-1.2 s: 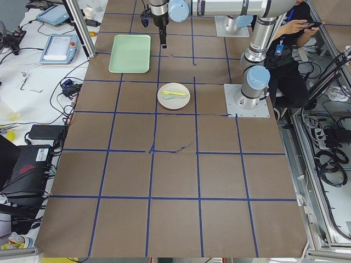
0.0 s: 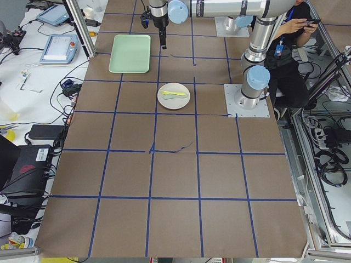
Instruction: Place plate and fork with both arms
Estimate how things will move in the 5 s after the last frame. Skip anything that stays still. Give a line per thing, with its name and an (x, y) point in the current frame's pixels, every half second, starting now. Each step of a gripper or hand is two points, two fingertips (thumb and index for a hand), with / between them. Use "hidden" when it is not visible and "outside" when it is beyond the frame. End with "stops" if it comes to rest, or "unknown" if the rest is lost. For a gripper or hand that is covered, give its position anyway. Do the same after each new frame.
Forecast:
right gripper: (165, 49)/(164, 47) (165, 50)/(164, 47) (165, 50)/(164, 47) (165, 50)/(164, 48) (165, 50)/(164, 48) (165, 50)/(164, 48) (165, 61)/(164, 58) (165, 75)/(164, 72) (165, 89)/(164, 85) (168, 98)/(168, 94) (172, 107)/(171, 103)

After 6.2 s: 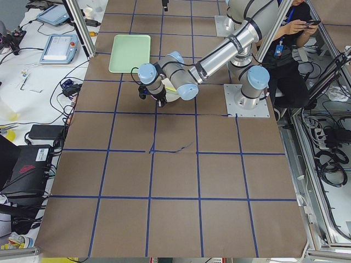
white round plate: (166, 90) (151, 72) (136, 55) (129, 47) (129, 48) stops
yellow plastic fork: (166, 88) hidden hidden hidden hidden hidden hidden hidden (130, 49) stops
pale green spoon: (167, 91) hidden hidden hidden hidden hidden hidden hidden (132, 52) stops
right gripper: (162, 106)/(162, 103) (146, 85)/(147, 83) (131, 65)/(131, 63) (124, 56)/(124, 54) (125, 57)/(125, 55) (126, 59)/(126, 56) (134, 58)/(134, 56) (142, 58)/(141, 55) (149, 58)/(147, 56) (150, 59)/(149, 56) (152, 60)/(151, 57)

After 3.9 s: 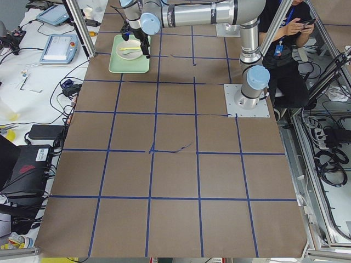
yellow plastic fork: (130, 49) (130, 49) (130, 49) (130, 49) (130, 49) (128, 43) (126, 35) (127, 34) (129, 36) (131, 39) (132, 39)
left gripper: outside outside outside (133, 50)/(133, 47) (134, 50)/(134, 48) (131, 44)/(131, 42) (129, 36)/(129, 34) (129, 35)/(129, 33) (130, 37)/(130, 35) (132, 39)/(132, 37) outside
human hand on the right: (307, 22)/(314, 25) (309, 23)/(316, 25) (311, 23)/(318, 26) (313, 24)/(320, 26) stops

